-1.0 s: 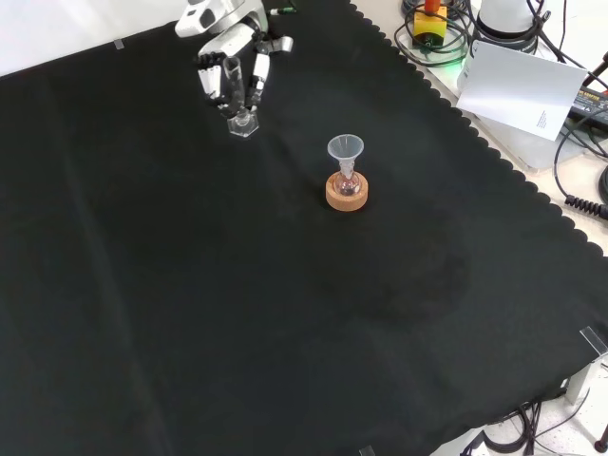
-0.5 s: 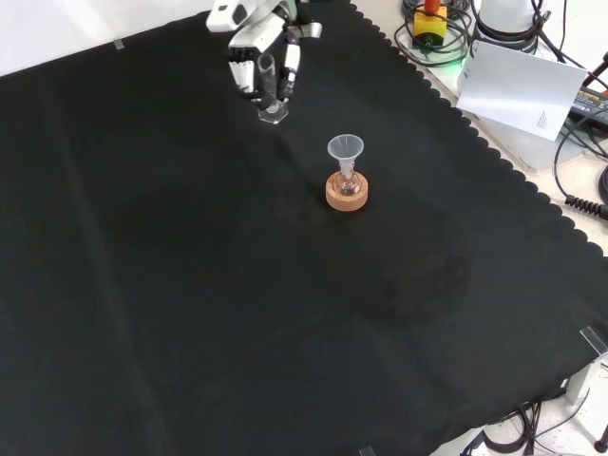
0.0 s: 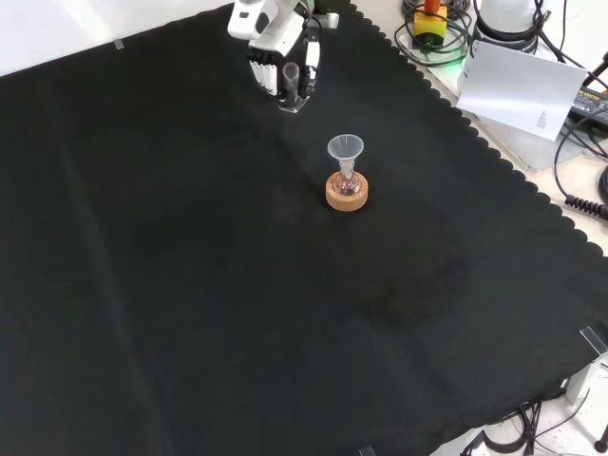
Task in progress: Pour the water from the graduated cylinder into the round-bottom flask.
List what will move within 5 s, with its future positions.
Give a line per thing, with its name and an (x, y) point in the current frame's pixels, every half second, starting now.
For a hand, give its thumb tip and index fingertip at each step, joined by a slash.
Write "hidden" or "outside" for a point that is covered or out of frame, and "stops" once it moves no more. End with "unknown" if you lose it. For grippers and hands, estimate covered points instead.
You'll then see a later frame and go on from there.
clear graduated cylinder: (292, 87) (311, 86) (324, 91) (328, 96) (329, 98) (333, 100) (334, 100) (338, 101) stops
white five-fingered robot hand: (304, 93)/(285, 101) (324, 97)/(304, 105) (339, 99)/(320, 112) (345, 101)/(325, 118) (345, 103)/(325, 120) (348, 103)/(327, 120) (349, 103)/(329, 120) (351, 101)/(333, 118) (354, 99)/(334, 117) (354, 95)/(334, 113) (354, 94)/(334, 112)

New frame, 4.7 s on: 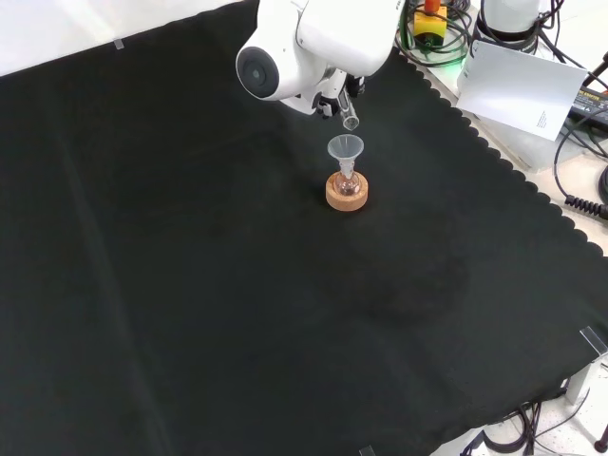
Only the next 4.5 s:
clear graduated cylinder: (342, 97) (342, 98) (341, 98) (341, 100) (340, 100) (340, 99) (340, 99) (340, 99) (336, 96) (331, 90)
white five-fingered robot hand: (354, 94)/(334, 112) (354, 94)/(334, 112) (353, 95)/(333, 111) (352, 96)/(332, 112) (351, 95)/(331, 112) (350, 93)/(330, 110) (349, 93)/(329, 109) (351, 94)/(330, 110) (349, 92)/(327, 108) (346, 88)/(323, 105)

